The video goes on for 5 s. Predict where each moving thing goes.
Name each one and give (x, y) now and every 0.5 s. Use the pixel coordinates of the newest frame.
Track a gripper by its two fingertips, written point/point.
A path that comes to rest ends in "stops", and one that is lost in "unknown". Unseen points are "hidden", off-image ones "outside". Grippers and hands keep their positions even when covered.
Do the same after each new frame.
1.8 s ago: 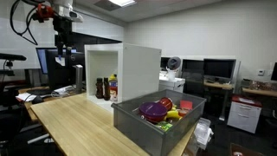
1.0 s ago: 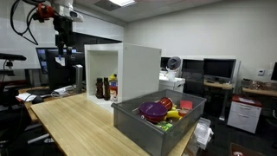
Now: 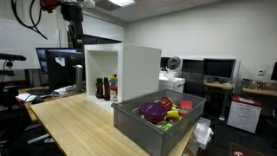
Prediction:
gripper: (80, 49)/(76, 49) (82, 46)/(81, 45) (89, 42)/(90, 40) (97, 40)/(99, 36) (106, 47)/(108, 42) (113, 55)/(116, 49) (116, 56)/(118, 50) (119, 55)/(121, 49) (127, 56)/(129, 51) (140, 59)/(139, 56) (153, 65)/(145, 64)

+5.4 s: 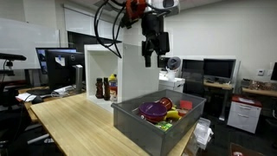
gripper: (161, 67)/(149, 67) (166, 70)/(152, 71) (172, 73)/(156, 74) (174, 73)/(158, 74) (173, 74)/(157, 74) (171, 78)/(156, 77) (171, 87)/(155, 84) (169, 93)/(154, 88) (172, 100)/(157, 95) (178, 107)/(162, 104) (178, 108)/(163, 105)

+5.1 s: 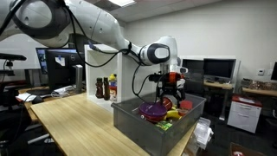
gripper: (178, 108)/(163, 105) (177, 109)/(162, 106) (170, 117)/(157, 111) (167, 118)/(154, 112) (168, 119)/(154, 113) (169, 120)/(156, 115) (167, 119)/(153, 114) (166, 118)/(153, 113) (167, 119)/(153, 114) (170, 117)/(156, 113) (170, 117)/(156, 113)

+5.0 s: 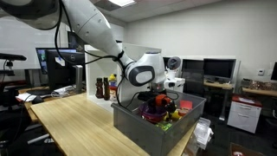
purple bowl: (153, 112) (152, 112) (146, 112) (143, 112) (142, 112) (142, 113) (141, 113) stops
red bowl: (153, 116) (152, 116) (146, 116) (143, 117) (142, 117) (142, 117) (141, 118) hidden hidden hidden hidden
yellow toy banana: (173, 115) (172, 115) (168, 115) stops
green packet: (164, 126) (163, 126) (158, 125) (156, 125) stops
gripper: (170, 117)/(156, 113) (164, 119)/(151, 114) (156, 121)/(143, 114) (149, 123)/(136, 116) (149, 124)/(136, 116) (150, 125)/(137, 117) (151, 127)/(137, 118) (151, 125)/(137, 117) (151, 125)/(138, 117) (153, 124)/(139, 116) (153, 124)/(139, 115)

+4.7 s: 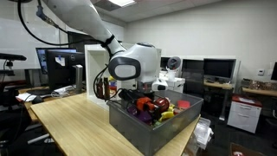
gray plastic bin: (154, 120) (154, 120) (154, 120) (154, 120) (154, 120) (154, 120) (153, 121) (151, 121) (150, 122) (149, 122) (147, 122)
purple bowl: (139, 114) (139, 114) (138, 114) (136, 115) (134, 115) (133, 115) (132, 115) (130, 116) (129, 117) (129, 118) (130, 120)
shiny red cup: (161, 105) (161, 105) (161, 105) (161, 105) (161, 105) (161, 105) (160, 106) (158, 106) (157, 106) (156, 106) (155, 107)
green packet: (156, 124) (156, 124) (155, 125) (155, 125) (155, 125) (155, 125) (154, 125) (153, 127) (153, 128) (154, 129) (155, 130)
gripper: (153, 124)/(139, 115) (152, 123)/(139, 115) (149, 122)/(138, 115) (147, 121)/(142, 118) (145, 119)/(144, 119) (144, 119)/(144, 119) (143, 118)/(142, 117) (140, 118)/(140, 117) (139, 118)/(138, 117) (139, 120)/(139, 119) (140, 122)/(139, 121)

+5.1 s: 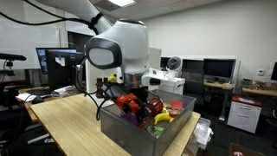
purple bowl: (131, 120) (132, 119) (132, 117) (138, 120) (137, 122) stops
red bowl: (134, 123) (135, 122) (136, 120) (141, 125) (139, 126) stops
gripper: (140, 122)/(139, 121) (139, 119)/(138, 119) (136, 115)/(136, 114) (134, 113)/(134, 112) (133, 110)/(133, 109) (135, 112)/(128, 107) (140, 115)/(128, 105) (144, 114)/(130, 102) (143, 116)/(129, 103) (146, 122)/(132, 107) (150, 123)/(137, 109)

